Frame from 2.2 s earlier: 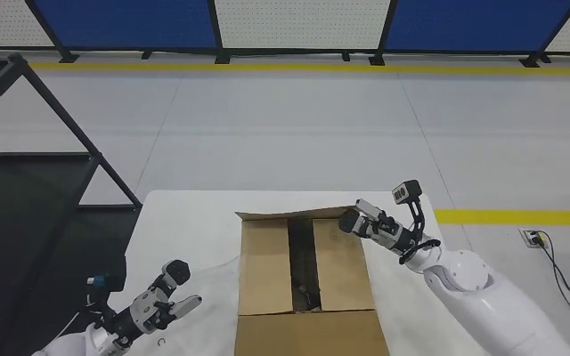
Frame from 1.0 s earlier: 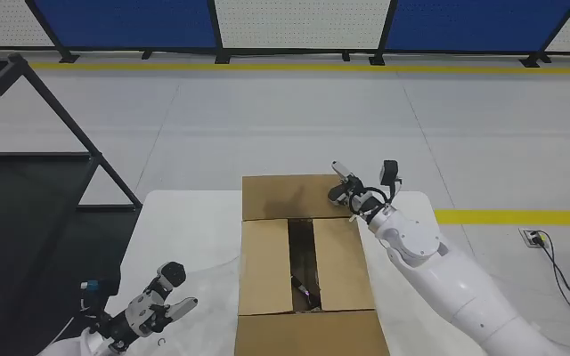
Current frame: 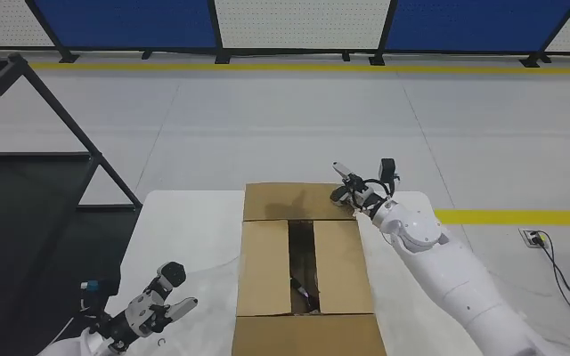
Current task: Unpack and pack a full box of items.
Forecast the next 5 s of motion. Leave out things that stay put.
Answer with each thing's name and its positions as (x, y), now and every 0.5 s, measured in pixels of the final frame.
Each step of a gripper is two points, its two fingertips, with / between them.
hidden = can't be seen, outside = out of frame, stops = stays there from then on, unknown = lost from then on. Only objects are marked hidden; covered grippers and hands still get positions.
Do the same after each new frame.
robot's left gripper: (178, 264)/(195, 304) (200, 248)/(212, 292) (247, 254)/(264, 282) (255, 253)/(267, 265) (298, 254)/(322, 250) (313, 255)/(344, 246) (307, 259)/(339, 248) (321, 251)/(351, 238) (351, 228)/(381, 219) (380, 232)/(415, 223) (383, 229)/(416, 218)
robot's right gripper: (335, 162)/(335, 193) (381, 192)/(357, 215) (404, 222)/(373, 242) (410, 222)/(374, 242) (443, 250)/(395, 263) (445, 242)/(397, 257) (437, 237)/(391, 254) (440, 257)/(392, 269) (471, 283)/(400, 279) (451, 300)/(393, 292) (427, 278)/(397, 278)

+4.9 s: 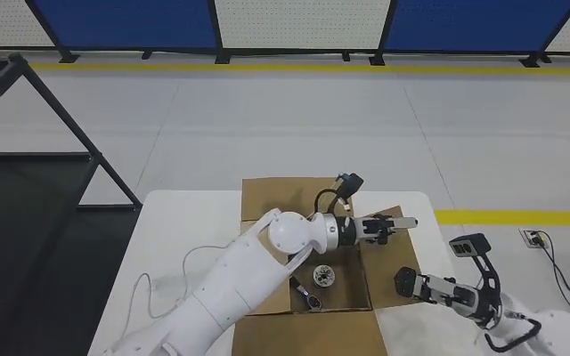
cardboard box: (304, 270) (304, 270) (304, 270) (304, 270) (304, 270) (298, 268) (271, 261) stops
round metal part with holes: (324, 276) (324, 276) (324, 276) (324, 276) (324, 276) (319, 275) (296, 269) (296, 269) (296, 269) hidden hidden
robot's left gripper: (383, 232)/(417, 221) (364, 200)/(385, 190) (293, 209)/(300, 210) (294, 210)/(301, 210) (235, 219)/(215, 221) (211, 228)/(181, 233) (173, 246)/(132, 256) (184, 244)/(145, 254) (167, 238)/(129, 247) (165, 240)/(125, 247) (130, 241)/(87, 244)
robot's right gripper: (430, 280)/(395, 278) (415, 262)/(395, 272) (418, 245)/(396, 261) (411, 244)/(391, 261) (392, 246)/(380, 266) (377, 255)/(364, 264) (316, 254)/(321, 266) (348, 246)/(345, 255) (327, 250)/(330, 252) (312, 264)/(319, 254) (238, 254)/(270, 249)

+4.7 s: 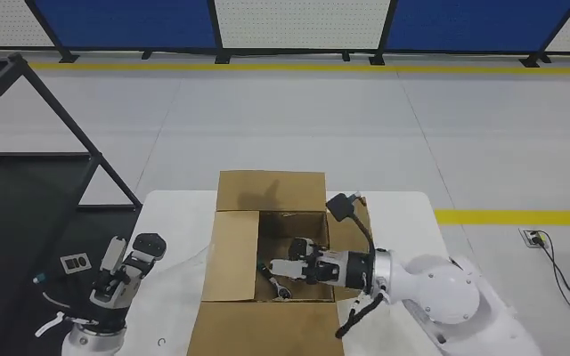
robot's left gripper: (156, 236)/(116, 241) (131, 248)/(89, 249) (142, 249)/(105, 249) (136, 248)/(97, 250) (149, 260)/(97, 274) (121, 251)/(62, 261) (106, 251)/(50, 255) (108, 252)/(58, 251) (136, 266)/(106, 252) (147, 270)/(124, 252) (146, 273)/(126, 254)
robot's right gripper: (272, 267)/(293, 250) (233, 257)/(264, 258) (227, 256)/(254, 263) (204, 247)/(226, 249) (176, 247)/(196, 250) (171, 248)/(190, 254) (164, 258)/(187, 260) (147, 272)/(178, 274) (156, 261)/(184, 268) (162, 244)/(188, 245) (185, 228)/(217, 216)

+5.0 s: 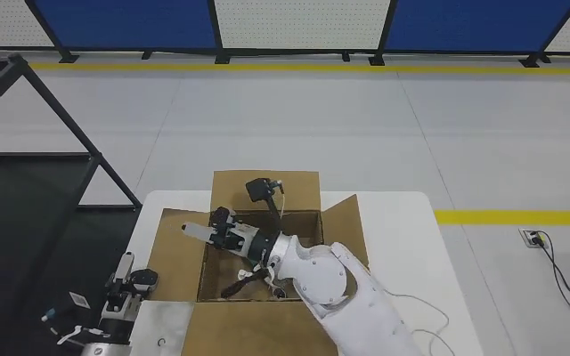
robot's left gripper: (146, 273)/(126, 254) (165, 279)/(156, 256) (171, 279)/(166, 256) (152, 267)/(133, 250) (143, 261)/(117, 250) (144, 261)/(115, 249) (149, 260)/(122, 248) (148, 258)/(121, 245) (150, 257)/(124, 243) (153, 254)/(128, 240) (156, 253)/(129, 239)
robot's right gripper: (185, 228)/(217, 216) (215, 255)/(246, 229) (214, 264)/(245, 241) (202, 268)/(242, 260) (201, 280)/(248, 268) (211, 281)/(264, 263) (215, 284)/(267, 266) (223, 281)/(267, 264) (239, 269)/(247, 265) (235, 256)/(245, 252) (235, 256)/(244, 253)

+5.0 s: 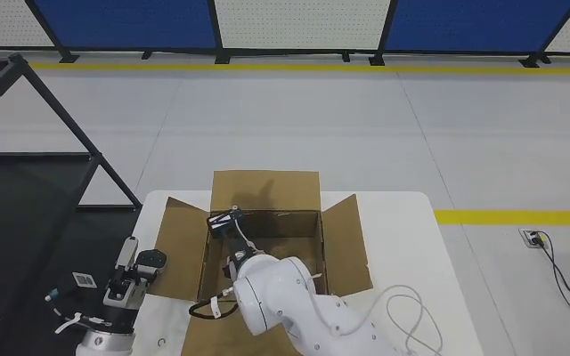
small white cylindrical part: hidden hidden hidden hidden (379, 221) (437, 267) (434, 279) (426, 275) stops
robot's left gripper: (156, 253)/(129, 239) (154, 251)/(126, 237) (144, 248)/(115, 234) (134, 247)/(97, 235) (128, 242)/(72, 238) (140, 247)/(75, 246) (143, 247)/(78, 245) (130, 251)/(59, 250) (133, 249)/(62, 248) (132, 249)/(62, 246) (129, 247)/(58, 245)
robot's right gripper: (235, 256)/(244, 253) (254, 237)/(264, 233) (301, 242)/(313, 238) (312, 237)/(324, 233) (387, 209)/(400, 209) (444, 271)/(456, 274) (433, 274)/(444, 276) (421, 263)/(431, 267) (429, 262)/(438, 266) (423, 262)/(440, 270) (411, 237)/(467, 263)

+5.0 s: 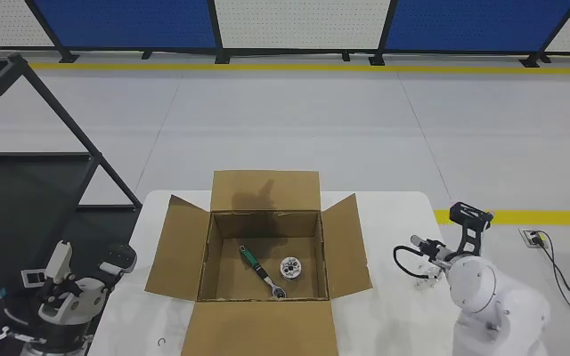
round metal part with holes: (290, 268) (290, 268) (290, 268) hidden hidden hidden (290, 268) (290, 268) hidden (288, 254) (288, 253)
robot's left gripper: (129, 247)/(58, 245) (119, 248)/(43, 246) (123, 255)/(44, 252) stops
robot's right gripper: (411, 237)/(467, 263) (333, 248)/(400, 238) (314, 250)/(379, 243) (256, 270)/(307, 236) (259, 276)/(299, 242) (262, 277)/(303, 246) (268, 280)/(308, 252) (279, 270)/(296, 259) (271, 255)/(289, 240) (279, 255)/(301, 238) (298, 234)/(323, 219)

